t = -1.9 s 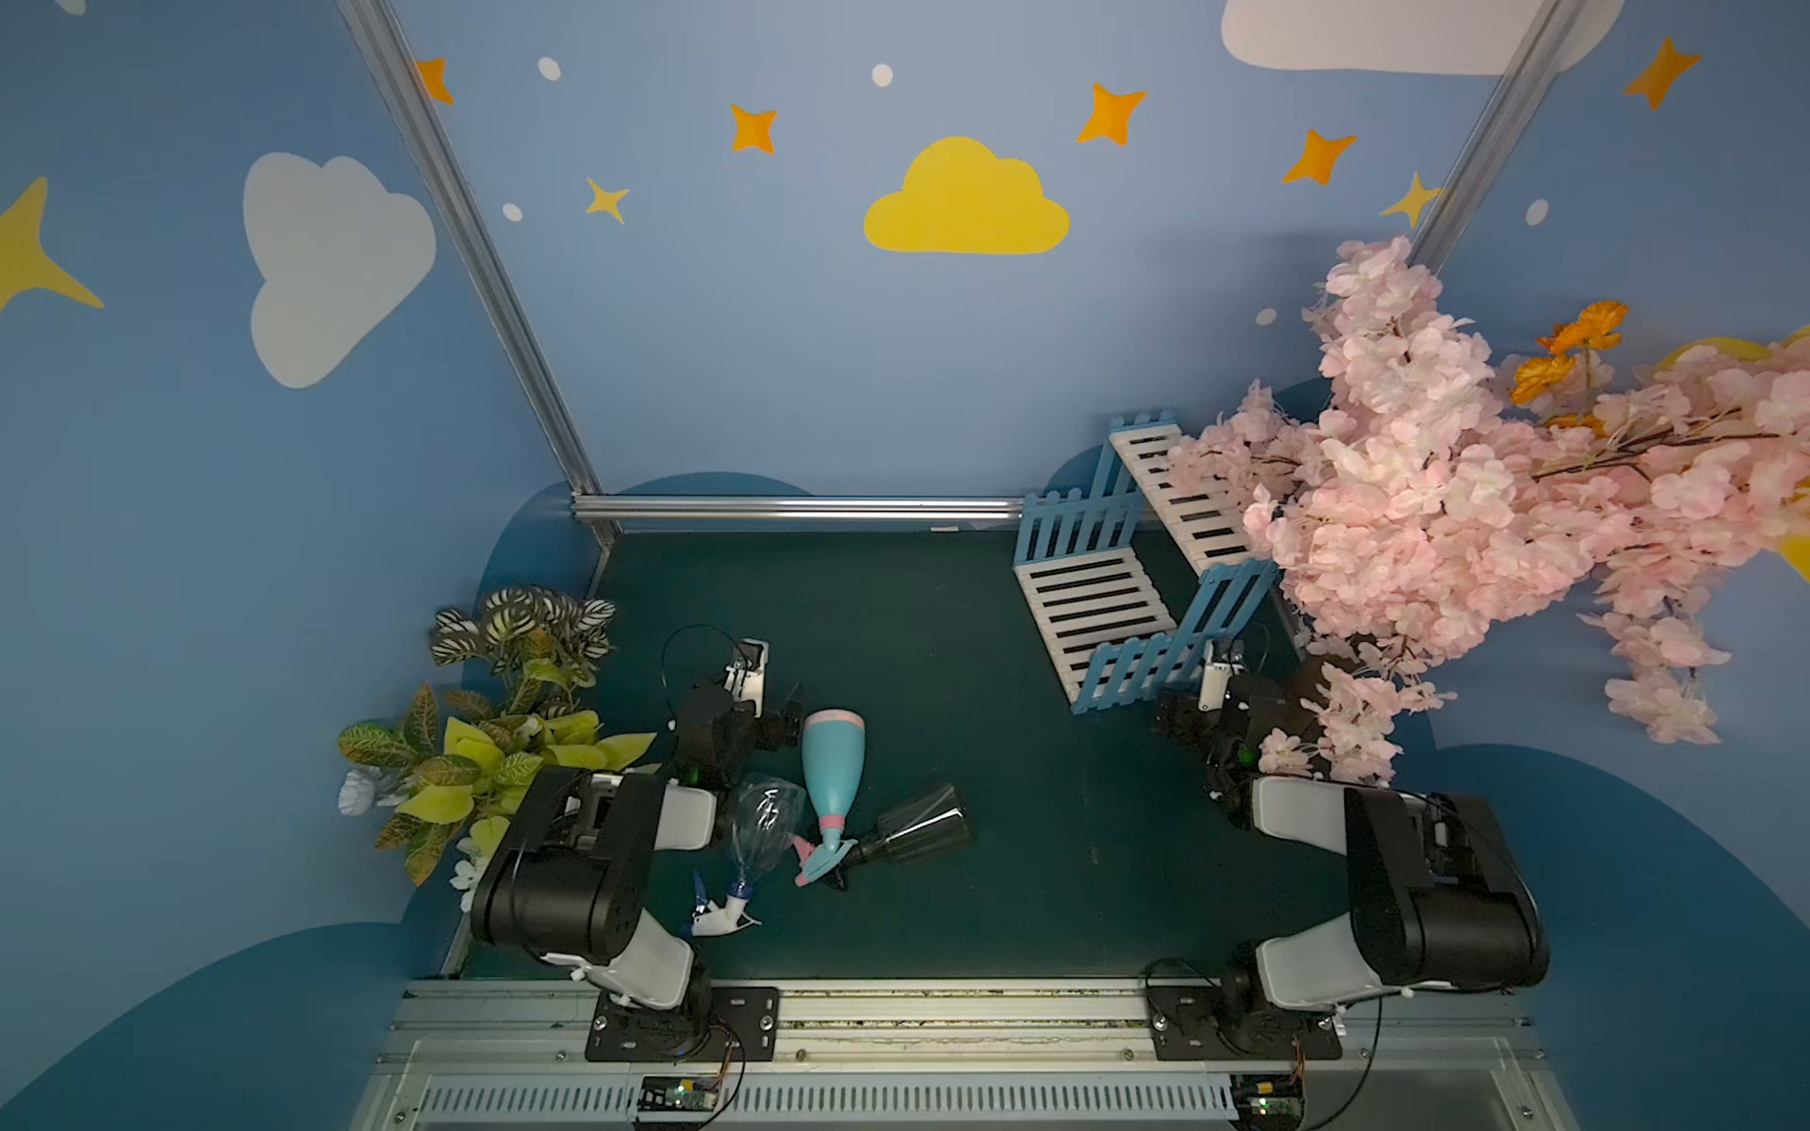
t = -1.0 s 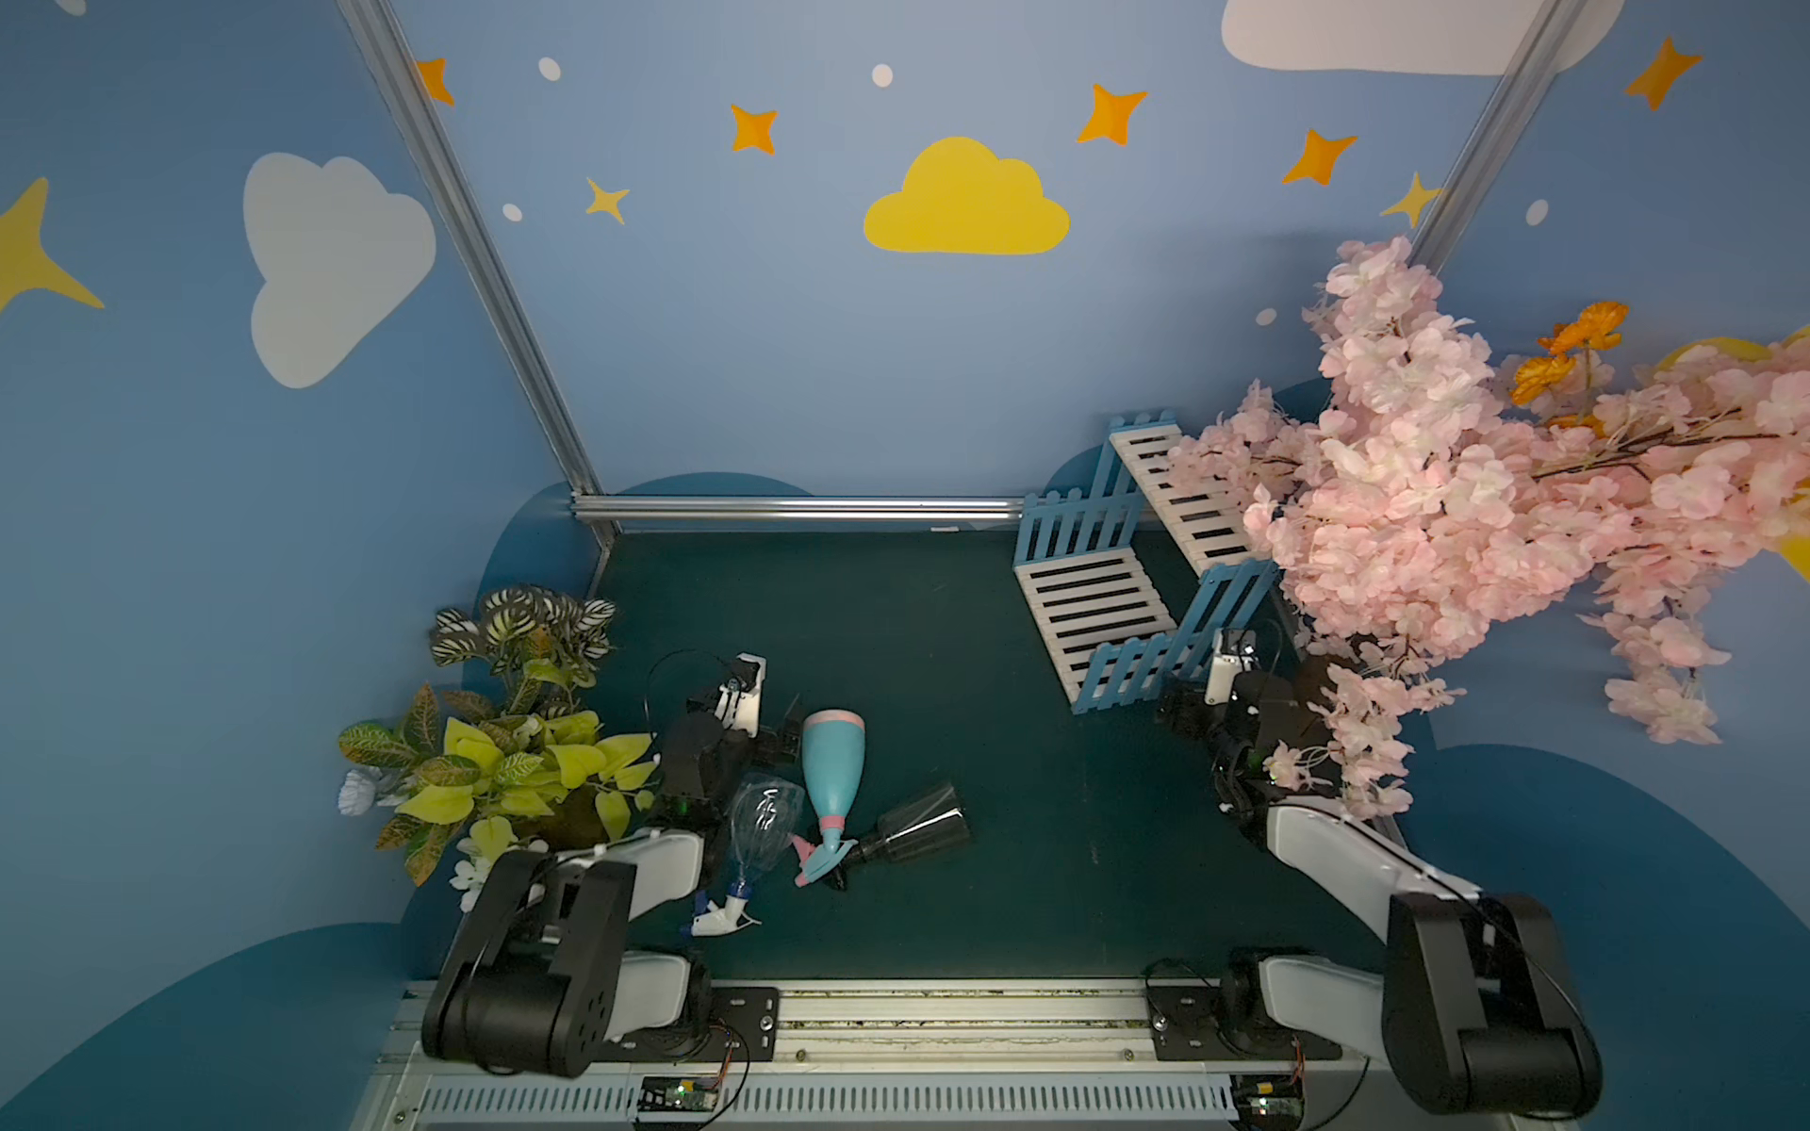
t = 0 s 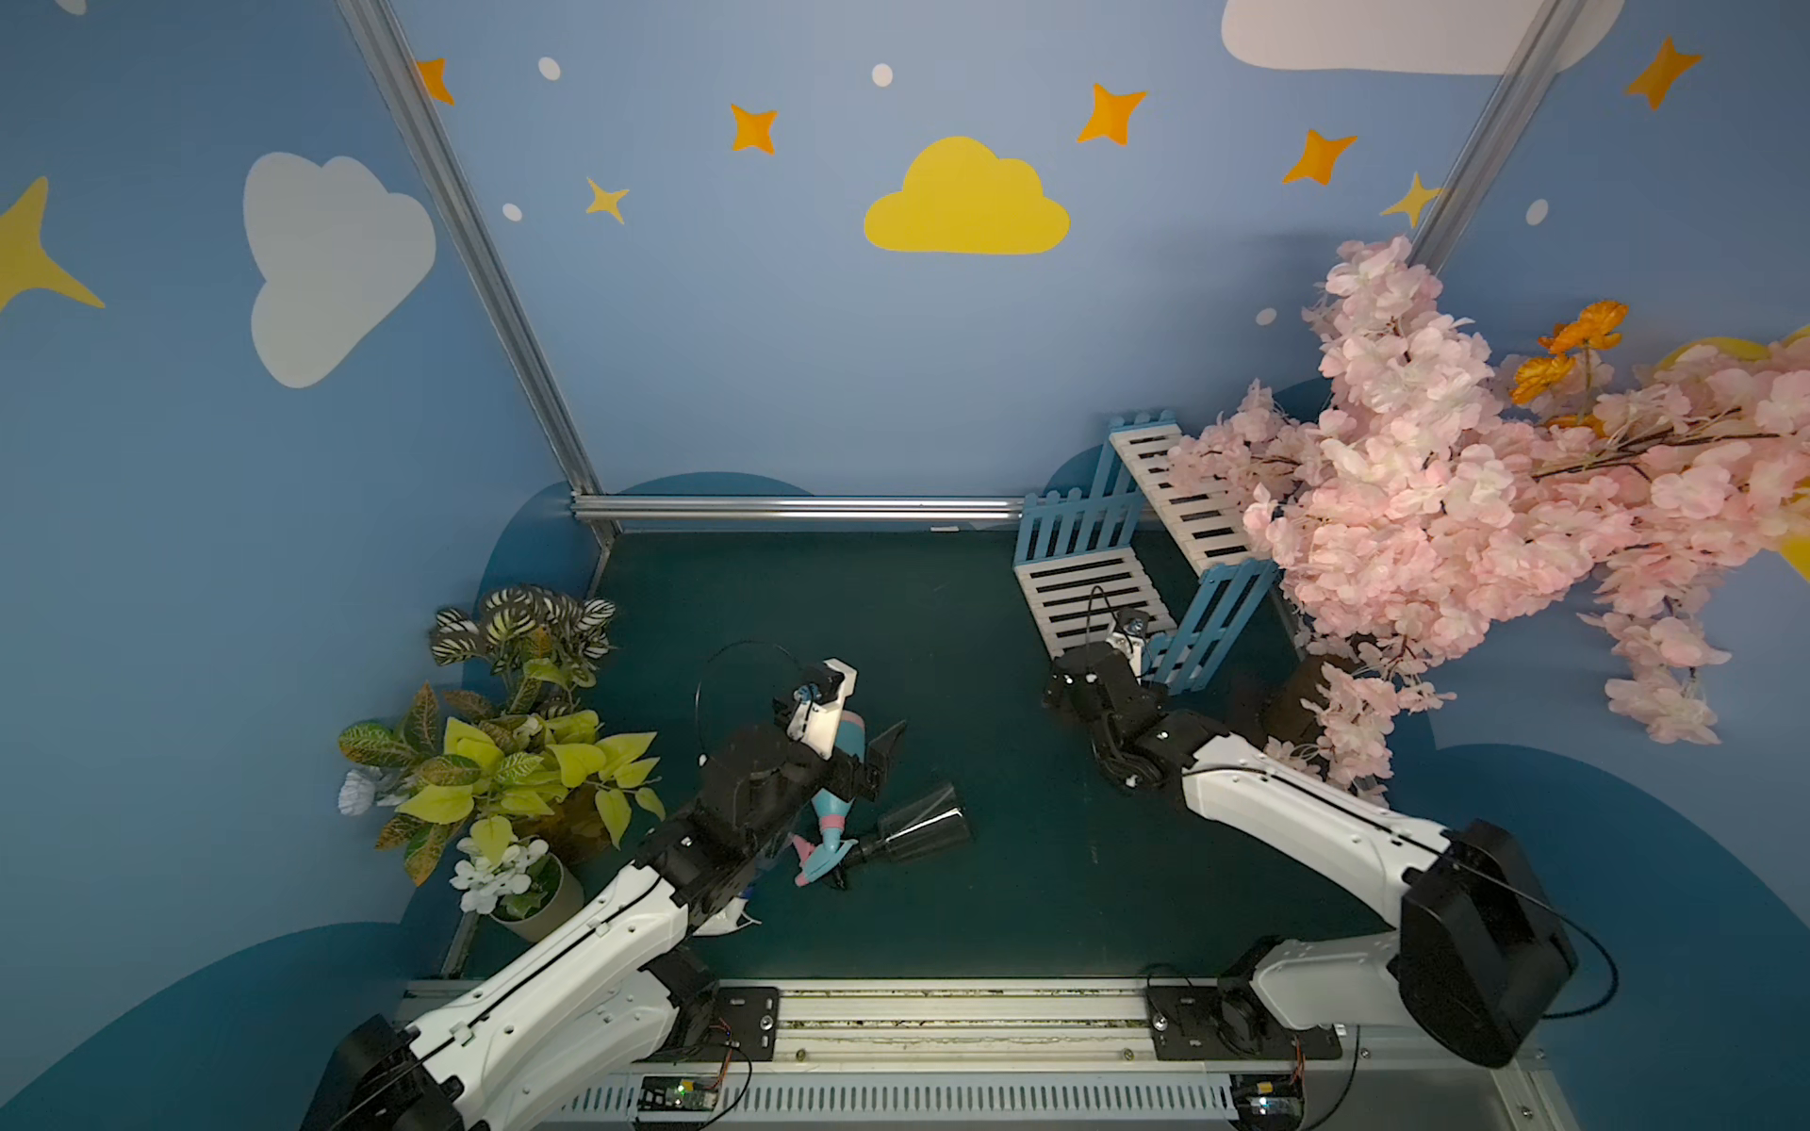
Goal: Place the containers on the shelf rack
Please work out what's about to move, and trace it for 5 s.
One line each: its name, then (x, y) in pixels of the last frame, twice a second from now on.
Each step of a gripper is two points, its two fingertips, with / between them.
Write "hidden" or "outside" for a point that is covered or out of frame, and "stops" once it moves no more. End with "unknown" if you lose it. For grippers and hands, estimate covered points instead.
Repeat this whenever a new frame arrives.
blue and white shelf rack: (1140, 565) (1140, 565) (1124, 565) (1028, 579) (964, 592) stops
left gripper: (905, 724)/(874, 780) (905, 732)/(874, 789) (903, 736)/(872, 792) (906, 739)/(875, 794) (908, 741)/(877, 795) (906, 741)/(874, 795) (894, 741)/(867, 797) (859, 747)/(848, 802) (831, 749)/(822, 798) (834, 725)/(829, 767) (846, 705)/(843, 739)
right gripper: (1044, 701)/(1066, 664) (1041, 650)/(1072, 625) (1031, 656)/(1059, 636) (1000, 675)/(1023, 656) (1000, 680)/(1020, 662) (1028, 685)/(1043, 657) (1053, 701)/(1058, 663) (1026, 777)/(997, 718) (873, 858)/(880, 801) (827, 866)/(852, 820) (814, 858)/(847, 823)

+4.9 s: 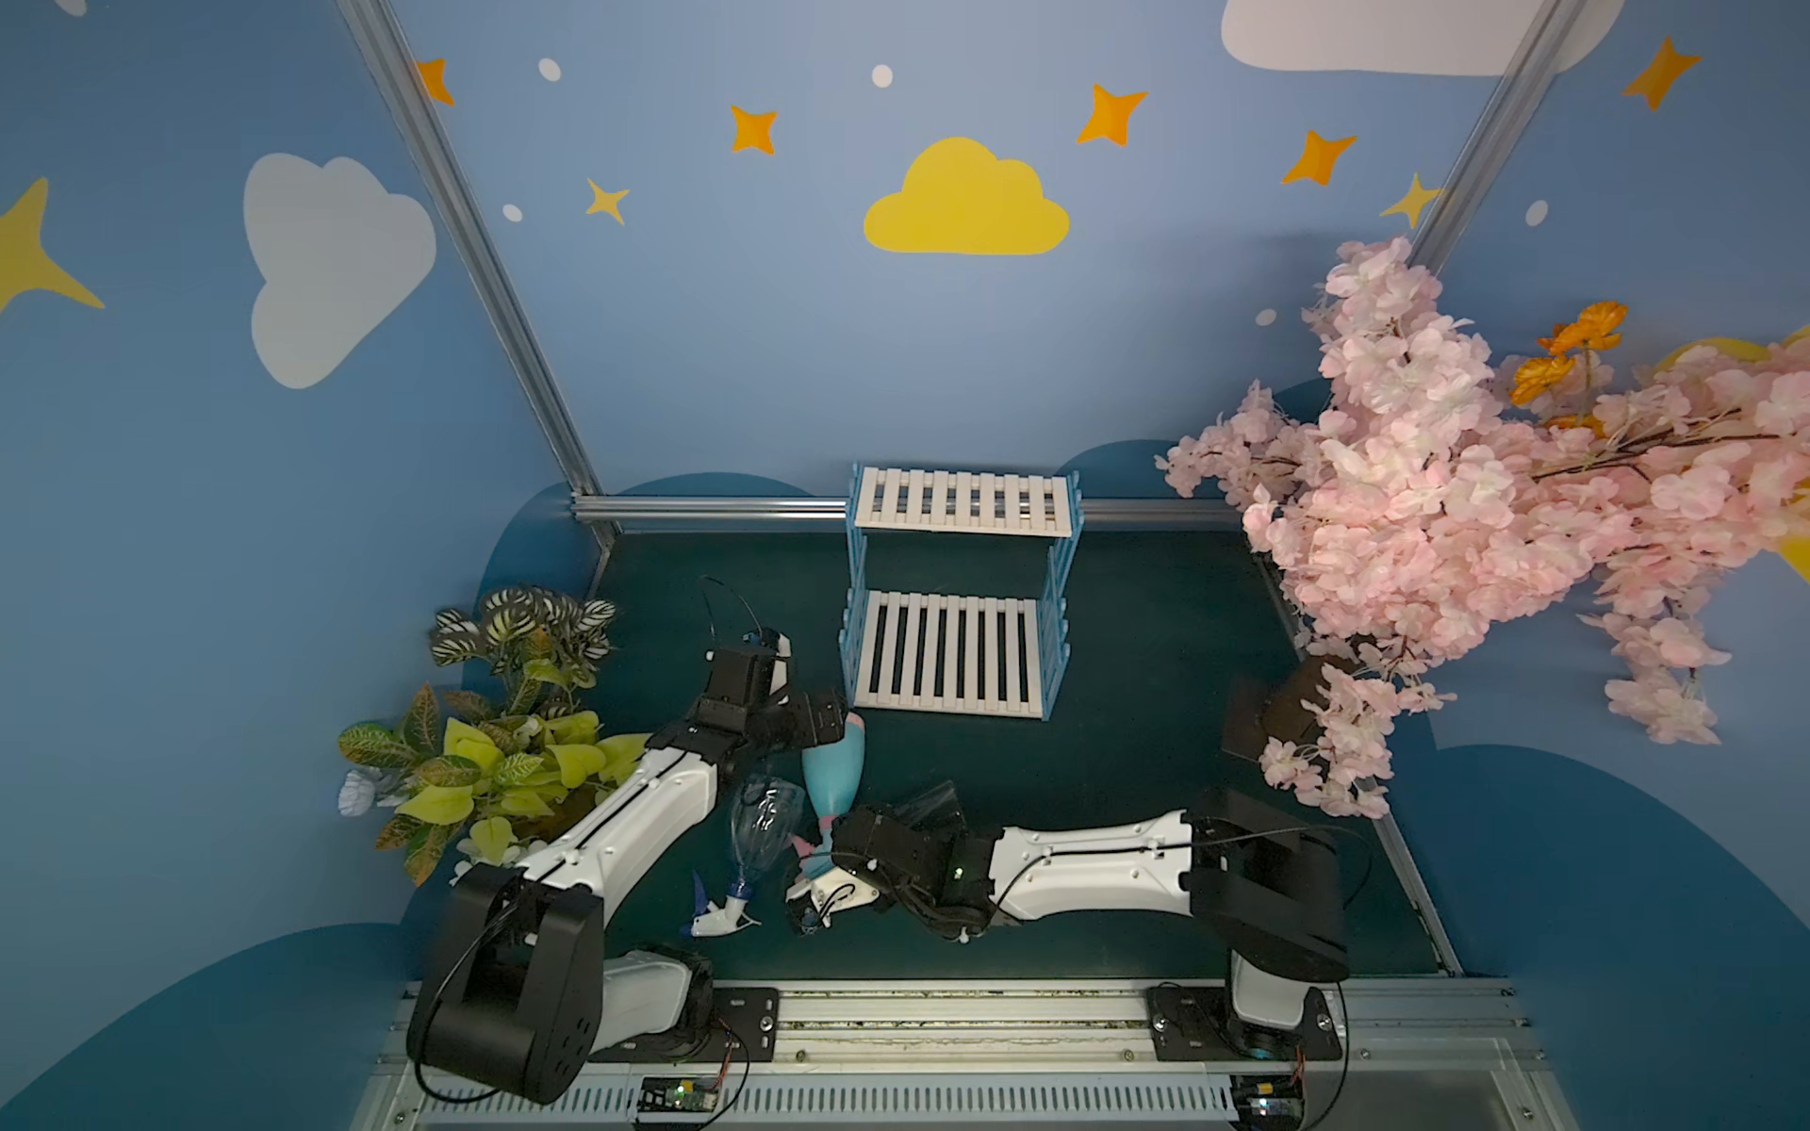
teal and pink spray bottle: (832, 789) (823, 783) (818, 774) (835, 762) (893, 697) (974, 677) (1004, 645) (1004, 608) stops
left gripper: (846, 704)/(843, 738) (848, 708)/(845, 744) (849, 708)/(845, 745) (848, 682)/(842, 723) (836, 656)/(827, 709) (863, 691)/(840, 743) (888, 718)/(857, 766) (905, 735)/(871, 783) stops
right gripper: (814, 860)/(849, 823) (808, 849)/(838, 821) (807, 836)/(826, 817) (817, 818)/(840, 803) (865, 746)/(880, 721) (985, 699)/(979, 674) (998, 664)/(1021, 639) (984, 622)/(1015, 597) (990, 605)/(1022, 586) stops

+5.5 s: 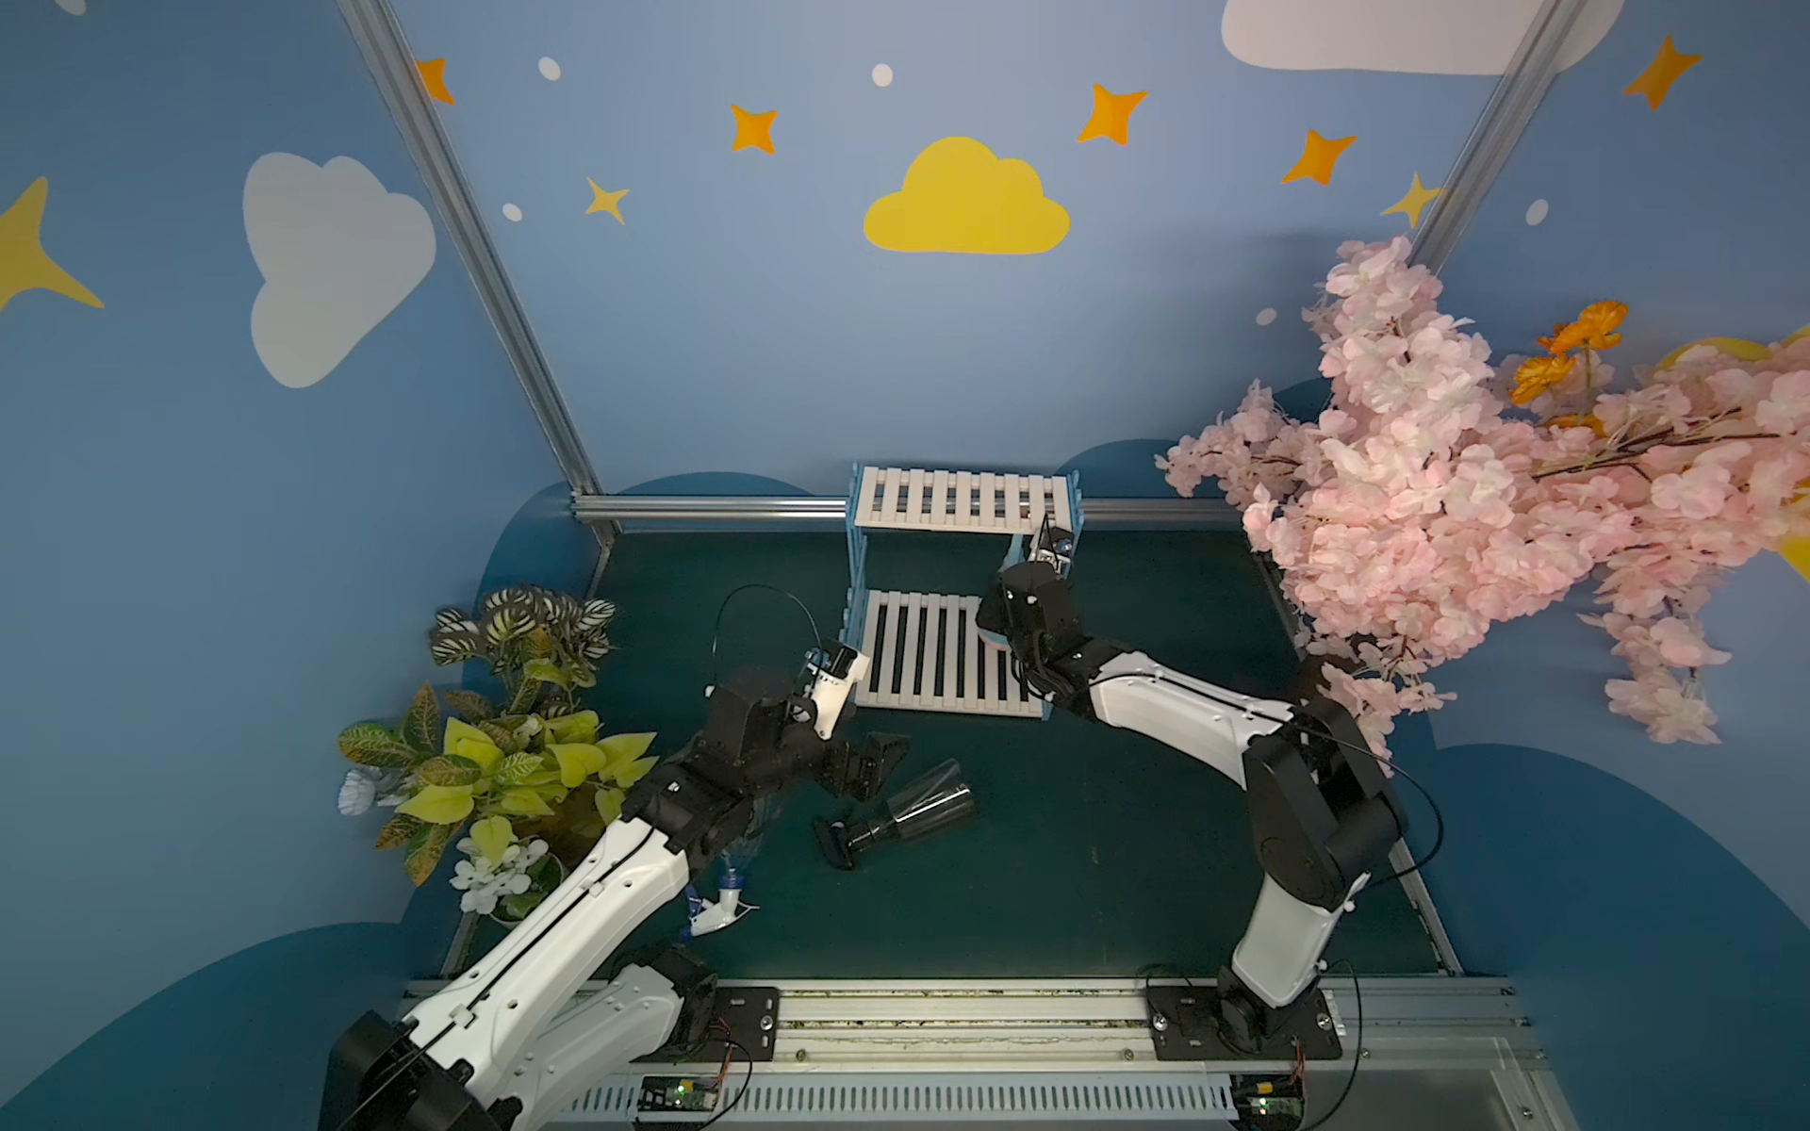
smoky black spray bottle: (902, 811) (902, 811) (902, 811) (902, 811) (901, 809) (899, 804) (917, 792) (983, 753) (992, 707) (990, 674) (995, 658)
left gripper: (914, 738)/(877, 786) (895, 745)/(863, 799) (857, 748)/(837, 804) (829, 745)/(816, 800) (826, 744)/(812, 800) (826, 744)/(812, 800) (813, 737)/(801, 796) (845, 713)/(825, 774) (893, 709)/(861, 765) stops
right gripper: (987, 602)/(1027, 582) (973, 644)/(1023, 625) (906, 772)/(929, 739) (836, 862)/(851, 830) (826, 836)/(865, 828) (833, 830)/(858, 820) (856, 811)/(874, 795) (953, 736)/(975, 723) (976, 682)/(1001, 673) (976, 646)/(1001, 640) (984, 631)/(1009, 625)

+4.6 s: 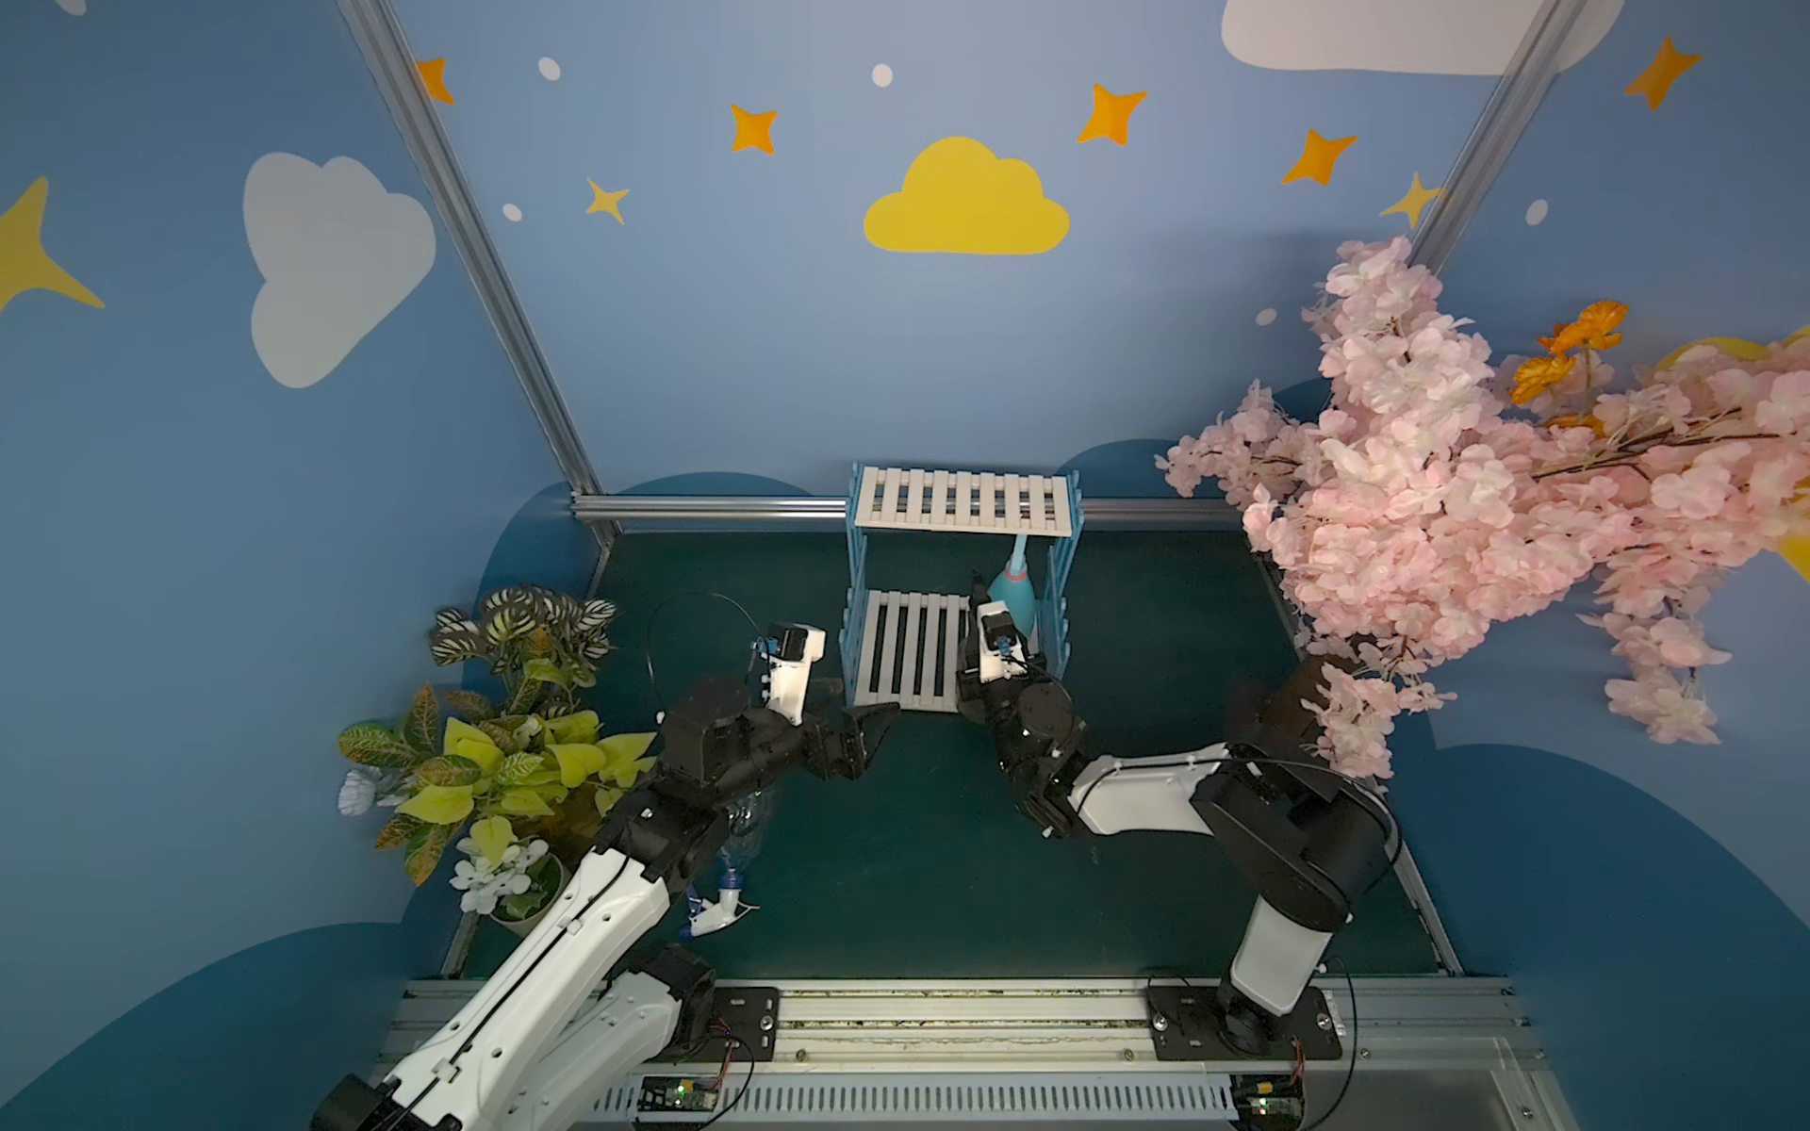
left gripper: (899, 707)/(865, 763) (899, 707)/(865, 763) (896, 707)/(863, 764) (896, 713)/(863, 769) (897, 716)/(863, 772) (899, 718)/(865, 774) (902, 723)/(868, 777) (902, 726)/(868, 780) (902, 727)/(868, 780) (885, 735)/(857, 791) (813, 777)/(815, 834)
right gripper: (976, 639)/(1001, 633) (986, 629)/(1011, 623) (993, 622)/(1019, 616) (1001, 616)/(1027, 614) (1001, 616)/(1027, 614) (1004, 616)/(1029, 614) (1000, 616)/(1036, 614) (985, 625)/(1056, 620) (985, 629)/(1076, 620) (996, 650)/(1099, 626) (1116, 734)/(1103, 652)

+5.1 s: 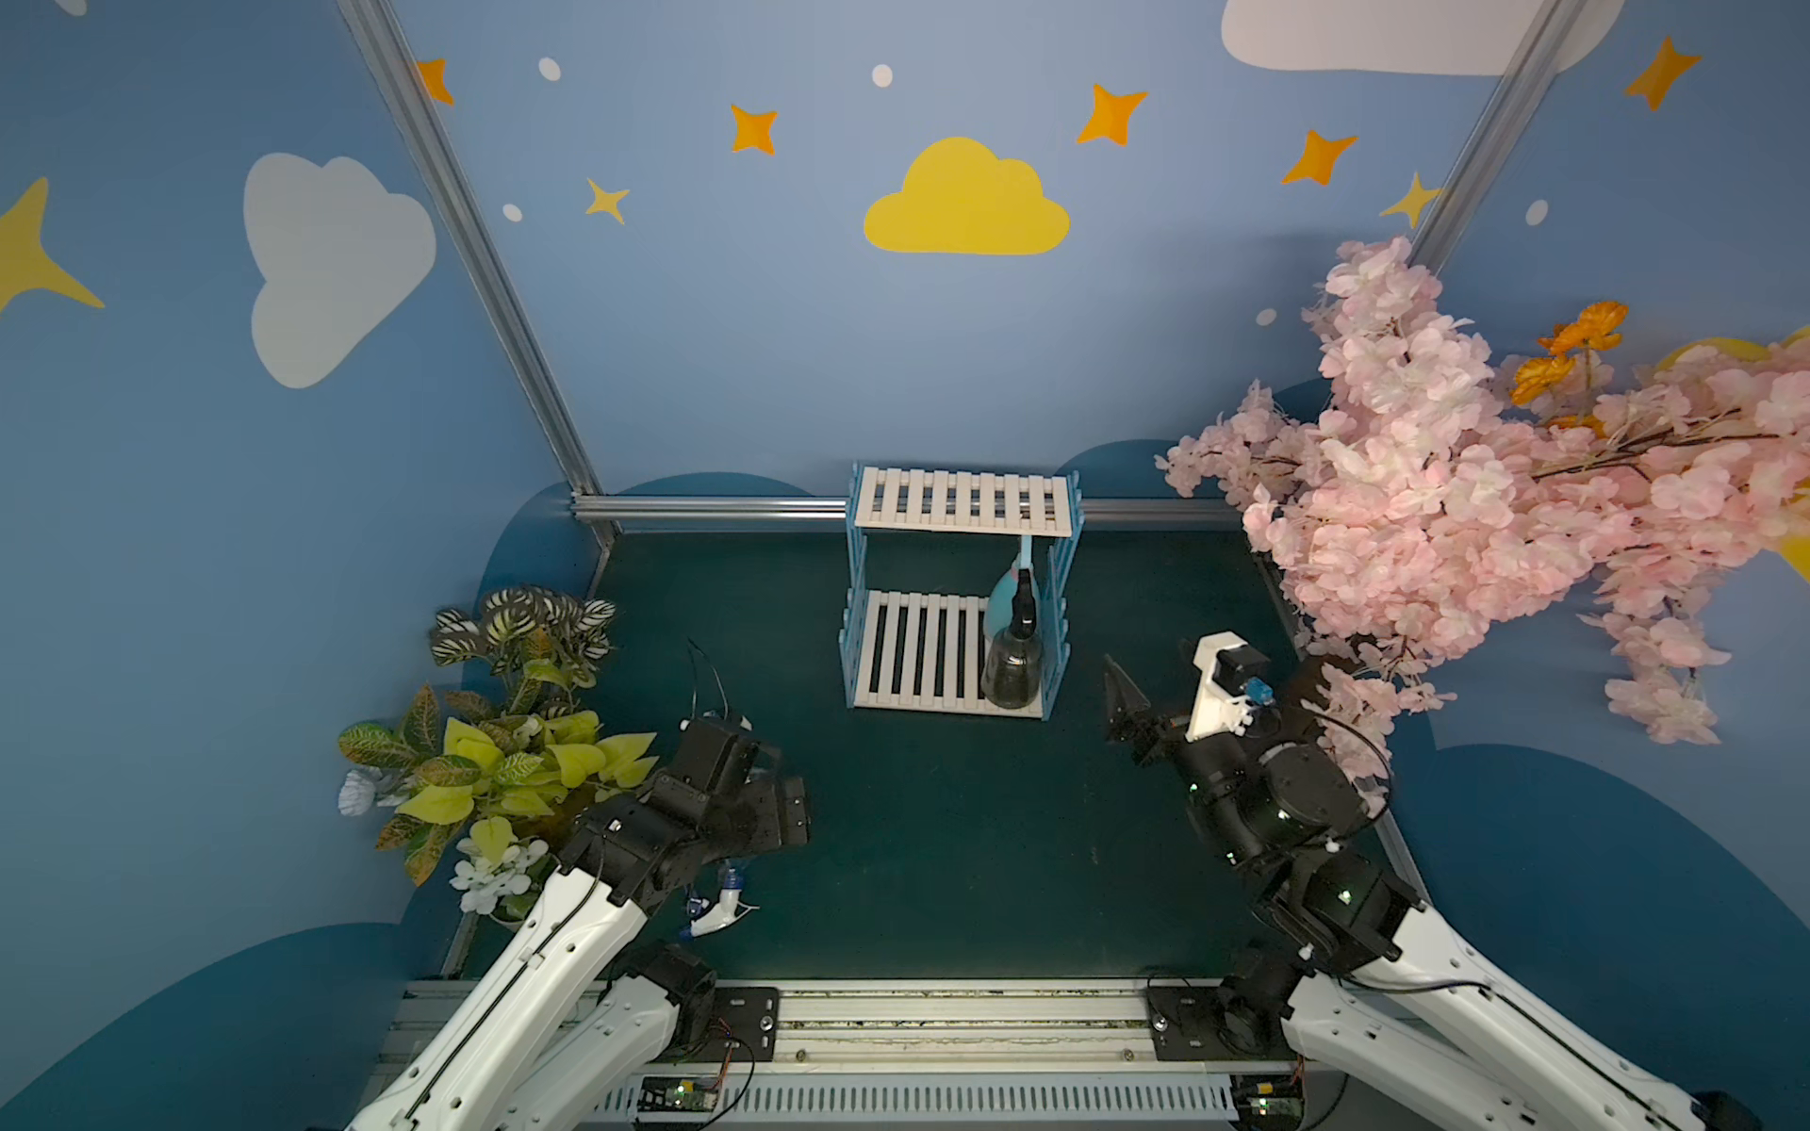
clear spray bottle with white nozzle: (735, 843) (735, 843) (738, 838) (736, 833) (738, 826) (795, 802) (857, 814) (912, 831) (929, 830) stops
left gripper: (803, 783)/(809, 840) (795, 817)/(800, 862) (777, 853)/(820, 862) (752, 871)/(795, 874) (752, 871)/(783, 874) (828, 840)/(828, 862) (883, 861)/(869, 882) (922, 886)/(906, 903) stops
right gripper: (1134, 746)/(1103, 656) (1140, 795)/(1126, 718) (1146, 795)/(1132, 718) (1145, 792)/(1131, 716) (1145, 795)/(1128, 721) (1145, 790)/(1128, 714) (1068, 838)/(1053, 756) (956, 906)/(954, 820) (918, 893)/(918, 835) (913, 881)/(916, 844) (917, 870)/(922, 847)

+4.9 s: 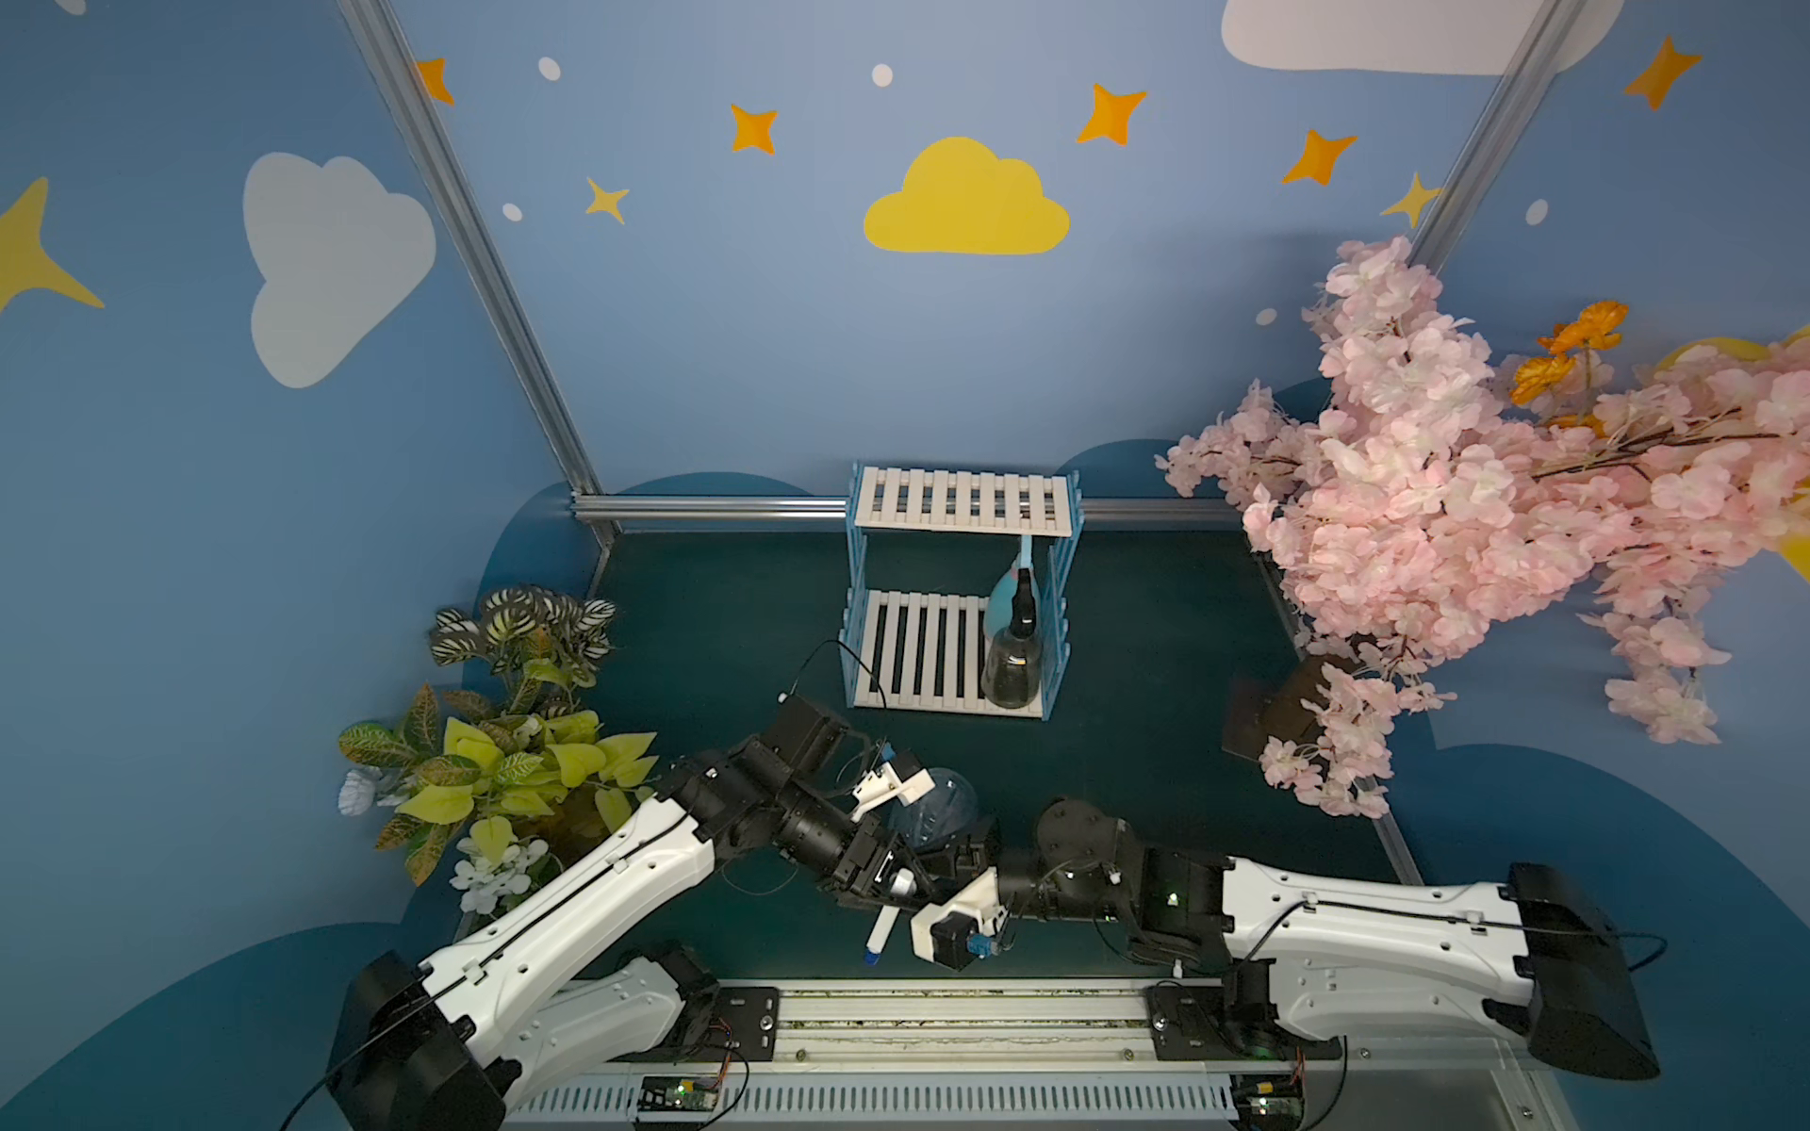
clear spray bottle with white nozzle: (928, 843) (963, 824) (997, 797) (1004, 787) (1006, 788) (986, 830) (976, 868) (978, 882) (978, 893) stops
left gripper: (922, 885)/(905, 905) (924, 861)/(903, 893) (925, 848)/(880, 888) (961, 805)/(899, 854) (974, 780)/(926, 816) (965, 802)/(939, 822) (957, 828)/(940, 843) (953, 834)/(936, 848) (953, 839)/(936, 854) (948, 842)/(931, 859) (945, 838)/(915, 857)
right gripper: (911, 874)/(916, 851) (941, 855)/(947, 832) (981, 806)/(994, 783) (999, 792)/(1018, 770) (1003, 794)/(1025, 767) (1033, 824)/(1012, 787) (1002, 851)/(999, 822) (958, 854)/(962, 824) stops

